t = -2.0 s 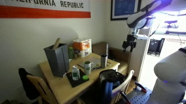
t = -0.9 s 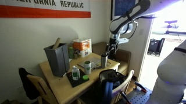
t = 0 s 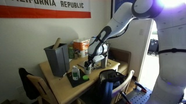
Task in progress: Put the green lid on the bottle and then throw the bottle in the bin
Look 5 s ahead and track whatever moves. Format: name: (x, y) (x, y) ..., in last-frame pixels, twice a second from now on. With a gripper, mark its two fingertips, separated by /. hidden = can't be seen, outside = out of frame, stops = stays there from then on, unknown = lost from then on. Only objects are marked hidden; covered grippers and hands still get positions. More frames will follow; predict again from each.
green lid: (85, 78) (85, 78) (85, 78) (86, 77) (86, 76) (85, 71) (82, 63) (80, 63) (77, 64) (76, 65) (76, 65)
gripper: (93, 66)/(87, 69) (89, 71)/(84, 75) (89, 74)/(84, 78) (88, 76)/(83, 79) (87, 76)/(84, 78) (87, 71)/(83, 74) (83, 63)/(80, 65) (80, 63)/(77, 65) (78, 64)/(74, 66) (75, 65)/(71, 68) (75, 65)/(72, 67)

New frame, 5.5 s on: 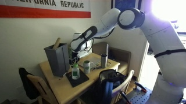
gripper: (76, 65)/(72, 67) (76, 65)/(72, 67) (76, 66)/(72, 68) (76, 66)/(72, 68) (77, 66)/(72, 68) (77, 66)/(72, 68) (81, 69)/(74, 71) (81, 68)/(74, 71) (80, 65)/(73, 68) stops

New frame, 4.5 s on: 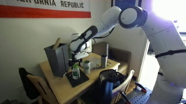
green lid: (76, 66) (76, 66) (76, 66) (75, 66) (75, 65) (74, 61) (74, 48) (70, 34) (66, 28) (63, 31) (63, 34)
clear bottle with green label: (76, 73) (76, 73) (76, 73) (76, 72) (75, 72) (75, 67) (74, 55) (71, 41) (66, 34) (62, 37) (62, 40)
gripper: (79, 66)/(72, 69) (79, 65)/(73, 68) (79, 65)/(72, 68) (78, 65)/(73, 68) (78, 66)/(73, 68) (76, 62)/(71, 64) (77, 48)/(72, 50) (73, 33)/(68, 35) (68, 28)/(63, 29) (65, 30)/(60, 32) (65, 34)/(60, 35)

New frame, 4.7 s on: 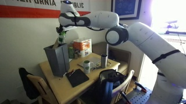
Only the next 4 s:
green lid: (63, 34) (63, 34) (63, 37) (63, 39) (63, 41) stops
clear bottle with green label: (62, 39) (62, 40) (61, 42) (61, 45) (60, 47) stops
gripper: (65, 33)/(60, 34) (65, 34)/(60, 35) (66, 38)/(61, 39) (68, 40)/(61, 42) (68, 38)/(61, 40) (73, 34)/(66, 36) (83, 34)/(76, 35) (88, 37)/(81, 38) (88, 38)/(82, 39)

